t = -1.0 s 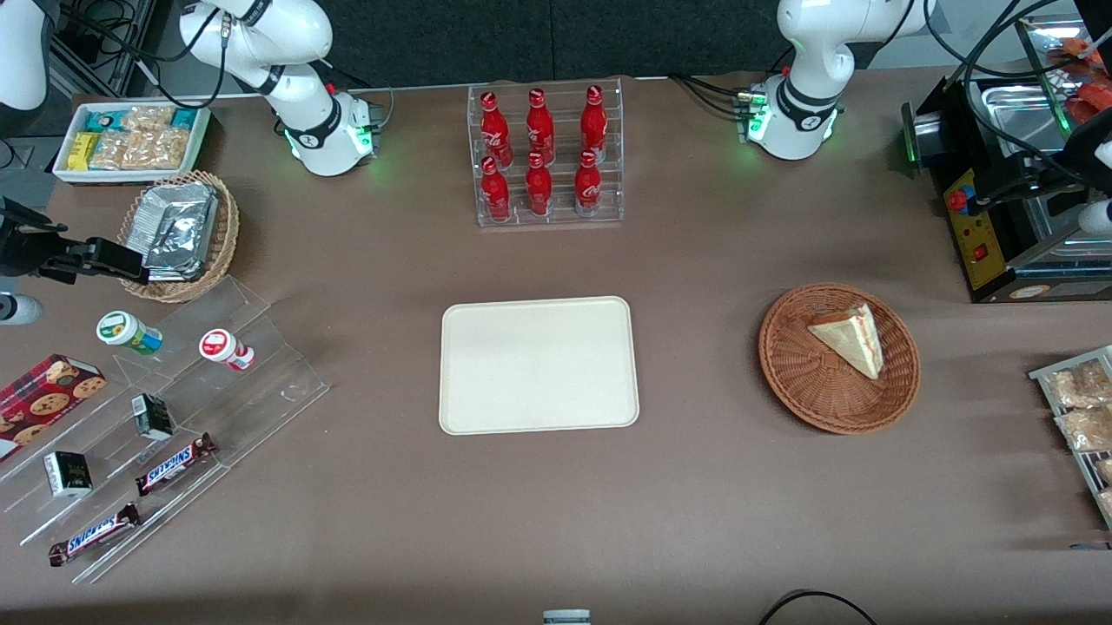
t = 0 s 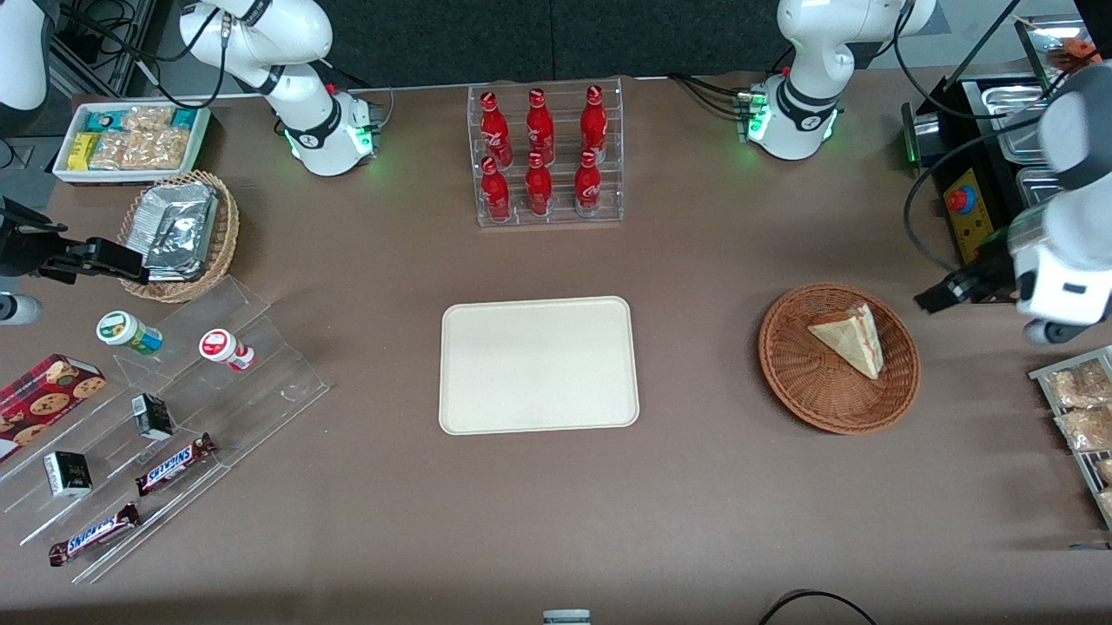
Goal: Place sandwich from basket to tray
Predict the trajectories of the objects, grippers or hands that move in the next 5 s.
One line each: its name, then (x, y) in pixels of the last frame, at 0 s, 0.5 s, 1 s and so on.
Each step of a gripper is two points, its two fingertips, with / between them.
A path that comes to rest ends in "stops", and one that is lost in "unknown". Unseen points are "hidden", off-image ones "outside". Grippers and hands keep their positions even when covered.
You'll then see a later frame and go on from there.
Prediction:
triangular sandwich: (851, 339) (851, 339) (851, 339) (851, 339) (851, 339) (855, 338) (859, 337) (794, 338) (667, 344) (583, 351) (559, 357)
gripper: (922, 302)/(970, 269) (881, 342)/(909, 303) (861, 340)/(885, 300) (851, 340)/(875, 303) (842, 338)/(865, 302) (845, 332)/(856, 315) (872, 313)/(877, 306) (807, 311)/(814, 306) (654, 307)/(662, 304) (569, 322)/(577, 320) (556, 334)/(564, 333)

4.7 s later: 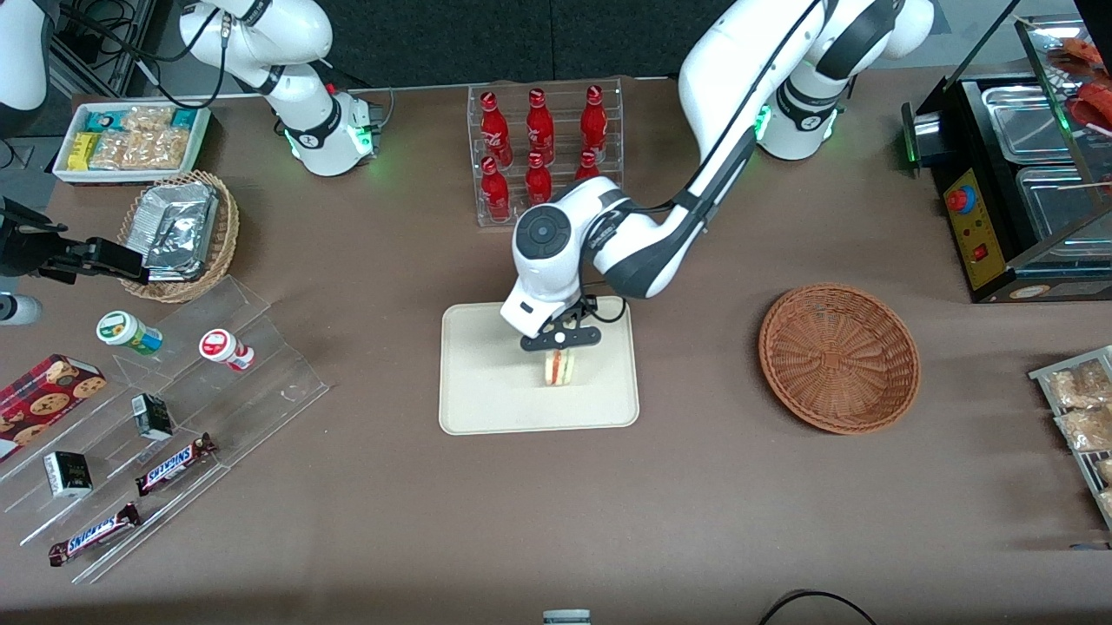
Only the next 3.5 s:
gripper: (558, 325)/(565, 324) (556, 338)/(564, 337) (540, 344)/(575, 338) (578, 351)/(627, 323) (708, 325)/(760, 287) (805, 279)/(868, 251) (910, 215)/(978, 205) (959, 170)/(1028, 162)

